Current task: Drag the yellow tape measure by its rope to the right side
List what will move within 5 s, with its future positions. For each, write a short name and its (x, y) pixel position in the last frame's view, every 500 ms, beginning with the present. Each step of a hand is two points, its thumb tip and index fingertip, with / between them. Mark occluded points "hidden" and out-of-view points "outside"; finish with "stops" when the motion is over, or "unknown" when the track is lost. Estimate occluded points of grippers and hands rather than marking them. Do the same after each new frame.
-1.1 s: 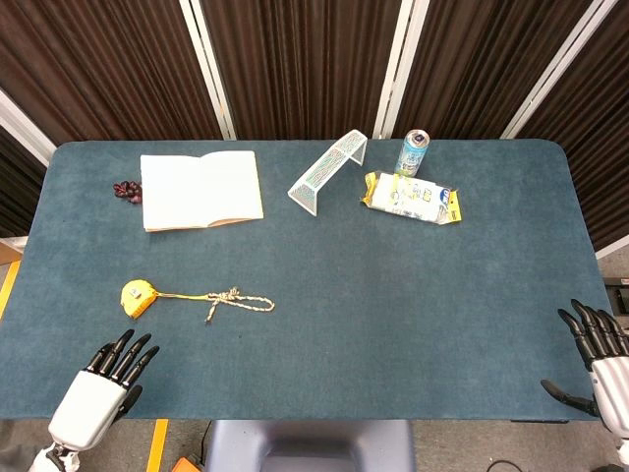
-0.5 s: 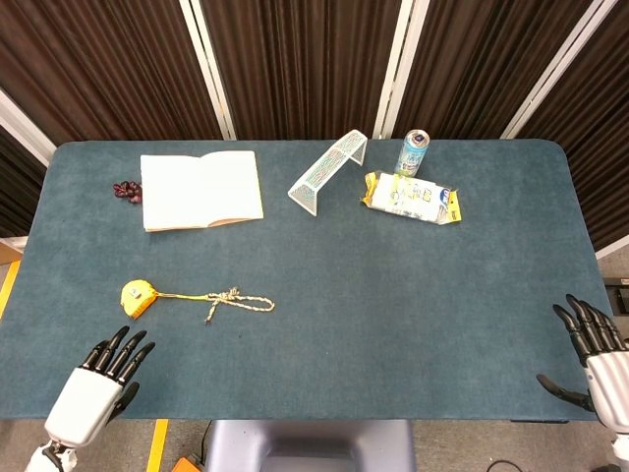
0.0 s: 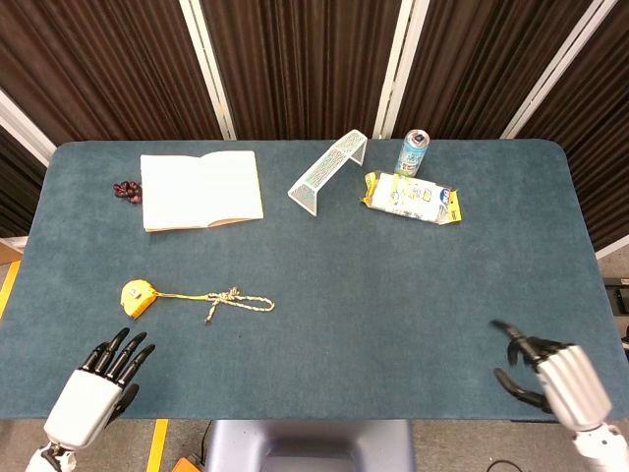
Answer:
yellow tape measure: (139, 298) (139, 298) (139, 298) (139, 298) (139, 298) (139, 298) (139, 298) (139, 298) (139, 298) (145, 297) (174, 297)
knotted braided rope: (237, 301) (237, 301) (237, 301) (237, 301) (237, 301) (237, 301) (237, 301) (237, 301) (238, 302) (243, 303) (271, 291)
left robot hand: (137, 385)/(154, 345) (141, 389)/(159, 349) (144, 393)/(164, 355) (145, 396)/(165, 358) (145, 399)/(166, 362) (146, 403)/(167, 366) (147, 406)/(168, 369) stops
right robot hand: (496, 371)/(511, 362) (417, 368)/(405, 348) (357, 341)/(349, 328) (320, 329)/(313, 317) (301, 324)/(294, 311) (282, 322)/(276, 310) (275, 316)/(269, 305) (272, 317)/(267, 307) (274, 315)/(270, 306) (281, 308)/(277, 301) (311, 295)/(308, 287)

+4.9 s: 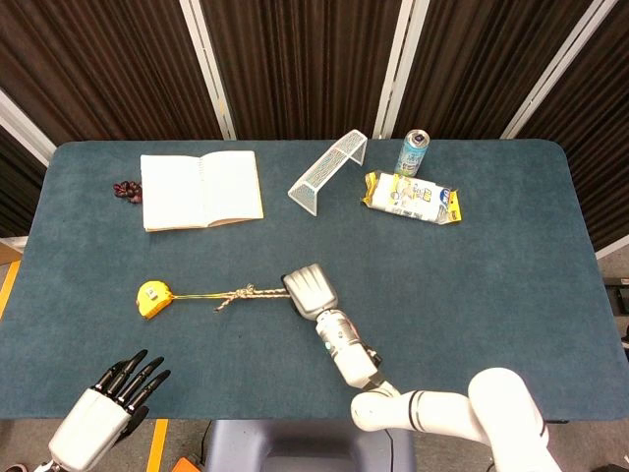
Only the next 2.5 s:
yellow tape measure: (154, 298) (251, 295) (352, 299) (420, 305) (432, 307) (432, 307)
knotted braided rope: (253, 294) (343, 278) (452, 286) (527, 294) (518, 312) (512, 307)
left robot hand: (147, 407)/(170, 371) (154, 406)/(177, 371) (158, 407)/(182, 371) (158, 405)/(182, 368) (156, 402)/(179, 365) (147, 393)/(167, 355)
right robot hand: (293, 299)/(289, 292) (385, 278)/(383, 269) (497, 286)/(498, 276) (578, 293)/(580, 284) (569, 318)/(580, 273) (553, 361)/(576, 291)

